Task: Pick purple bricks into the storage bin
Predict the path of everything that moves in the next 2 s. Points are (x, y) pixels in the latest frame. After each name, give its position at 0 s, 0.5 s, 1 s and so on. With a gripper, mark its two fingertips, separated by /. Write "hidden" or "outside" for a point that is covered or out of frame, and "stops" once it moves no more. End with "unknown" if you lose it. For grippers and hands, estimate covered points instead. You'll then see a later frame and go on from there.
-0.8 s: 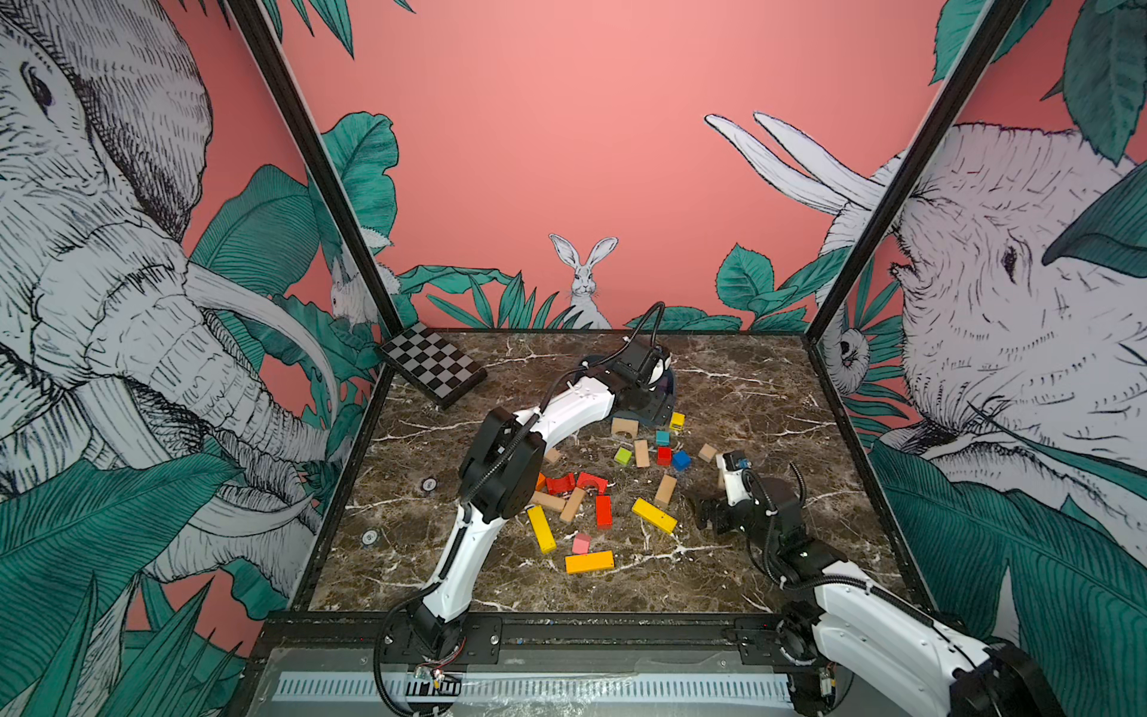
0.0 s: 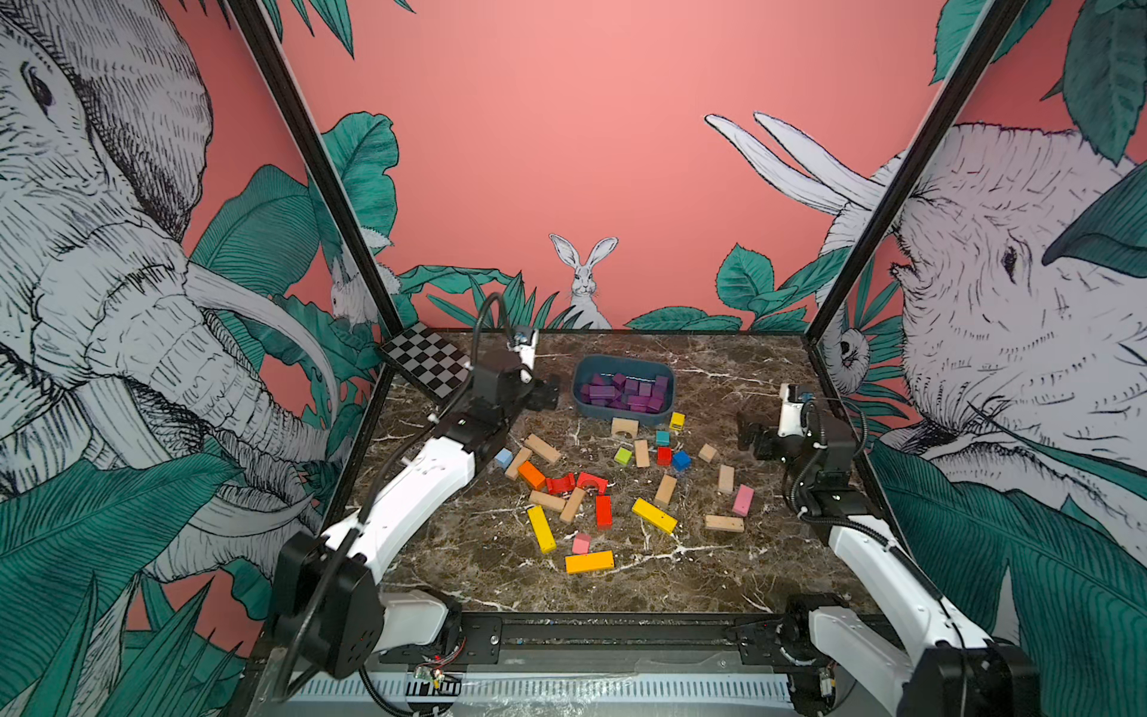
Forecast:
left gripper: (557, 385)/(554, 403) (493, 454)/(489, 470) (489, 446)/(486, 466) (494, 436)/(491, 456) (495, 436)/(491, 455)
right gripper: (742, 445)/(738, 423) (753, 462)/(749, 443) (747, 466)/(744, 446) (737, 456)/(734, 436) (737, 455)/(733, 436)

